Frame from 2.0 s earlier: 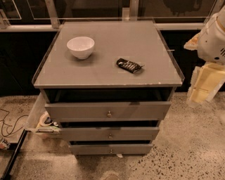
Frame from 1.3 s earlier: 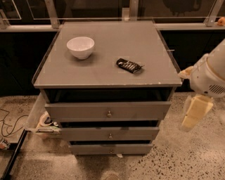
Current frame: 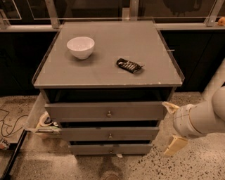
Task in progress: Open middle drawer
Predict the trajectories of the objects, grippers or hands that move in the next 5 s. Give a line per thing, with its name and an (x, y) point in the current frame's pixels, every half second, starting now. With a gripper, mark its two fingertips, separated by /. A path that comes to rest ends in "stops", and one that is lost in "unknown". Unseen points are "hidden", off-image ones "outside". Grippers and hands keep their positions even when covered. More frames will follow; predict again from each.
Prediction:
robot gripper: (163, 103)/(167, 155) (158, 108)/(161, 157) (153, 113)/(156, 158) (148, 117)/(150, 160) (145, 120)/(146, 159) (146, 120)/(145, 158) (143, 122)/(142, 158) (140, 124)/(139, 158) (137, 124)/(136, 157) (136, 122)/(133, 155) (136, 121)/(133, 152)

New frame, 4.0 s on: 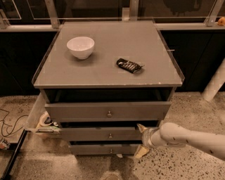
robot gripper: (137, 124)/(136, 157) (136, 122)/(133, 155) (136, 121)/(133, 152) (137, 121)/(133, 150) (136, 121)/(131, 147) (134, 122)/(130, 142) (132, 126)/(130, 140) (131, 129)/(130, 141) (132, 130)/(130, 142) (132, 131)/(130, 142) (134, 128)/(131, 146)

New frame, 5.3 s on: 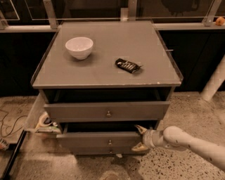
gray drawer with metal knob: (109, 136) (109, 137) (109, 140) (109, 141) (109, 141) (109, 142) (109, 142) (109, 143) (109, 143) (109, 145) (109, 147)
robot gripper: (135, 126)/(132, 149) (135, 131)/(133, 145) (135, 138)/(133, 150) (135, 140)/(134, 152) (136, 141)/(134, 153) (136, 142)/(135, 154) (136, 143)/(135, 155) (140, 140)/(140, 168) (141, 141)/(141, 166) (140, 147)/(140, 162) (141, 152)/(140, 164)

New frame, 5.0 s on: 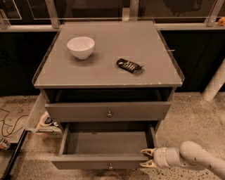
gray drawer with metal knob: (109, 147) (109, 147) (109, 148) (109, 148) (109, 148) (109, 148) (109, 148) (109, 150) (109, 151) stops
robot gripper: (141, 152)/(140, 164) (141, 152)/(140, 165) (142, 154)/(141, 167) (142, 154)/(141, 168) (142, 153)/(142, 174) (143, 152)/(143, 173) (143, 150)/(143, 173) (143, 157)/(143, 170) (144, 159)/(144, 172) (144, 160)/(144, 172) (145, 161)/(145, 173)

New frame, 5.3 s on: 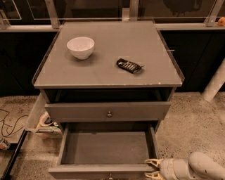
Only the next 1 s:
robot gripper: (145, 161)/(145, 174) (146, 157)/(147, 177) (148, 154)/(148, 179)

